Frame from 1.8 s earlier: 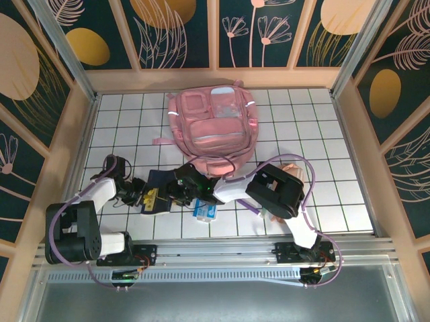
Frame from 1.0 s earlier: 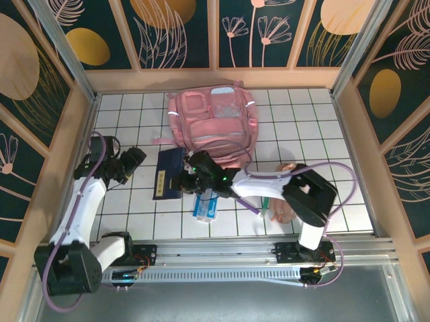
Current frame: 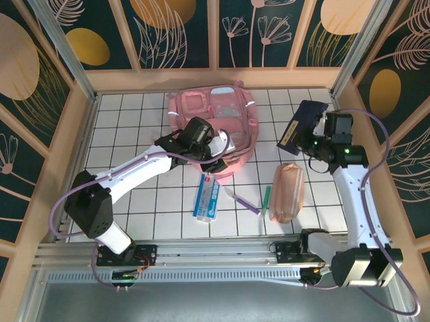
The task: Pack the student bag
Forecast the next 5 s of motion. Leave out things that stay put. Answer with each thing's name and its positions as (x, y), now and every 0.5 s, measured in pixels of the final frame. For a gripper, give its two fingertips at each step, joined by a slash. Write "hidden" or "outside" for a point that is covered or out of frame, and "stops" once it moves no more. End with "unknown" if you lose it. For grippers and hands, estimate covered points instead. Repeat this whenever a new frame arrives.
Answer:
navy notebook with yellow label: (302, 127) (301, 133) (300, 138) (298, 140) (270, 149) (239, 154) (220, 144) (214, 133) (217, 136) (218, 138) (218, 140)
robot's left gripper: (220, 150)/(225, 163) (220, 155)/(221, 165) (216, 153)/(217, 160) (218, 155)/(218, 155) (219, 140)/(219, 141) (219, 104)/(219, 104) (220, 105)/(220, 105) (219, 104)/(219, 105) stops
robot's right gripper: (295, 139)/(297, 140) (295, 148)/(297, 149) (293, 152)/(295, 153) (292, 152)/(294, 153) (270, 160)/(272, 161) (237, 166)/(238, 167) (221, 153)/(221, 154) (212, 138)/(213, 139) (219, 135)/(223, 143) (226, 145)/(233, 154) (217, 157)/(225, 165)

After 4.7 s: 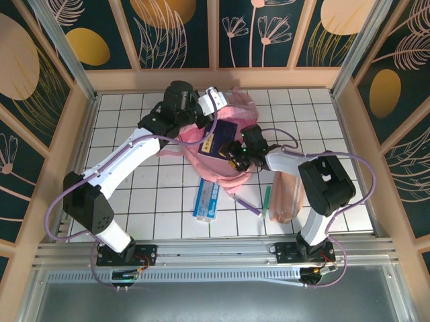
navy notebook with yellow label: (218, 139) (218, 140) (218, 140) hidden hidden hidden (224, 128) (226, 131) (227, 131) (229, 129) (230, 127)
robot's left gripper: (217, 102)/(217, 102) (217, 103)/(217, 103) (218, 103)/(218, 104) (219, 100)/(219, 101) (220, 102)/(227, 121) (219, 130)/(226, 147) (219, 126)/(219, 127) (221, 112)/(221, 112) (221, 112)/(221, 112) (222, 114)/(222, 114) (221, 117)/(221, 117)
robot's right gripper: (222, 153)/(229, 162) (215, 157)/(223, 166) (217, 147)/(224, 153) (229, 143)/(231, 145) (233, 138)/(234, 138) (233, 137)/(233, 137) (230, 135)/(237, 142) (225, 139)/(230, 149) (232, 140)/(237, 152) (232, 139)/(237, 150) (240, 126)/(243, 130)

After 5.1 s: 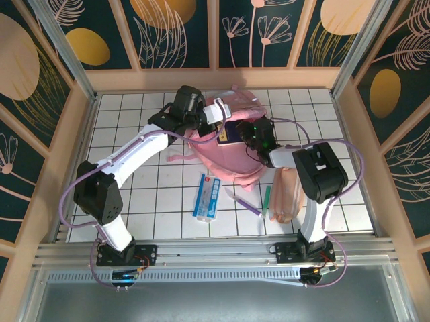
pink backpack: (222, 134) (222, 134) (222, 134) (220, 135) (219, 136) (218, 138) (215, 138) (215, 138) (214, 138) (214, 138) (206, 136)
robot's left gripper: (221, 117)/(221, 117) (220, 117)/(220, 117) (220, 116)/(220, 116) (219, 117)/(219, 117) (215, 122)/(215, 122) (207, 126)/(212, 138) (164, 140)/(185, 144) (160, 161)/(171, 153) (161, 142)/(174, 132) (167, 144)/(174, 139) (171, 149)/(171, 149)
robot's right gripper: (240, 126)/(243, 130) (238, 128)/(243, 139) (235, 132)/(242, 142) (230, 128)/(236, 131) (242, 126)/(251, 128) (266, 143)/(279, 147) (240, 143)/(252, 141) (197, 145)/(208, 142) (212, 156)/(228, 155) (232, 168)/(246, 178) (243, 162)/(244, 163)

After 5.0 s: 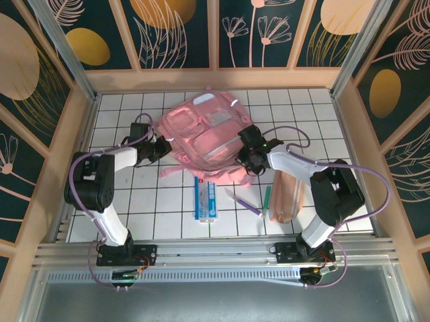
pink backpack: (206, 136) (198, 134) (199, 135) (200, 135) (198, 133) (197, 132) (198, 132) (196, 133) stops
robot's left gripper: (171, 149)/(171, 149) (176, 167)/(176, 167) (174, 163)/(174, 163) (177, 164)/(177, 164) (176, 164)/(177, 164) (177, 160)/(177, 160) (178, 165)/(178, 165) (171, 163)/(171, 163) (170, 165)/(170, 164) (171, 169)/(171, 168) (175, 166)/(175, 166)
robot's right gripper: (243, 162)/(244, 164) (241, 136)/(247, 139) (224, 152)/(233, 151) (191, 176)/(199, 173) (187, 174)/(196, 169) (194, 164)/(194, 164) (213, 176)/(213, 176) (220, 172)/(221, 172) (199, 179)/(207, 175) (197, 178)/(202, 176) (198, 177)/(204, 174)

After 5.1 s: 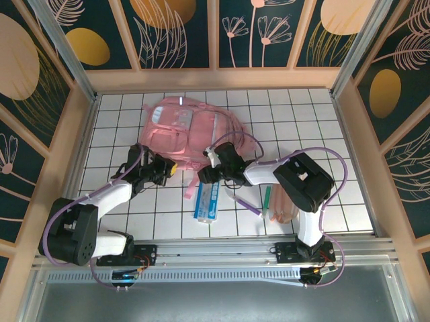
pink backpack: (194, 133) (194, 132) (193, 131) (191, 129) stops
robot's left gripper: (176, 166)/(176, 166) (179, 164)/(179, 164) (173, 163)/(173, 163) (167, 159)/(169, 156) (173, 171)/(178, 164) (193, 174)/(197, 166) (202, 167)/(202, 167) (204, 168)/(204, 167) (194, 163)/(194, 163) (194, 168)/(194, 168) (198, 167)/(198, 167)
robot's right gripper: (199, 175)/(205, 173) (206, 168)/(207, 168) (220, 165)/(220, 165) (226, 164)/(226, 164) (212, 170)/(212, 170) (208, 174)/(208, 174) (210, 176)/(217, 173) (213, 176)/(213, 176) (231, 168)/(231, 168) (212, 174)/(219, 170) (203, 178)/(211, 175)

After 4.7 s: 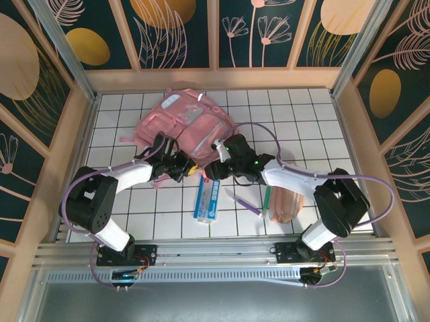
pink backpack: (187, 129) (189, 130) (188, 130) (188, 130) (186, 129) (200, 131) (207, 132) (207, 133) (206, 134) (204, 133) (200, 133)
robot's left gripper: (196, 168)/(196, 168) (198, 167)/(198, 167) (198, 169)/(199, 169) (199, 167)/(199, 167) (192, 166)/(192, 166) (178, 151)/(180, 150) (174, 171)/(178, 164) (186, 166)/(189, 159) (187, 167)/(187, 166) (174, 160)/(175, 160) (167, 157)/(167, 157)
robot's right gripper: (206, 171)/(214, 168) (203, 176)/(210, 172) (207, 172)/(207, 172) (213, 170)/(213, 170) (231, 161)/(231, 161) (225, 164)/(225, 164) (214, 172)/(214, 172) (207, 173)/(207, 173) (206, 172)/(206, 172) (217, 164)/(217, 164) (210, 169)/(210, 169)

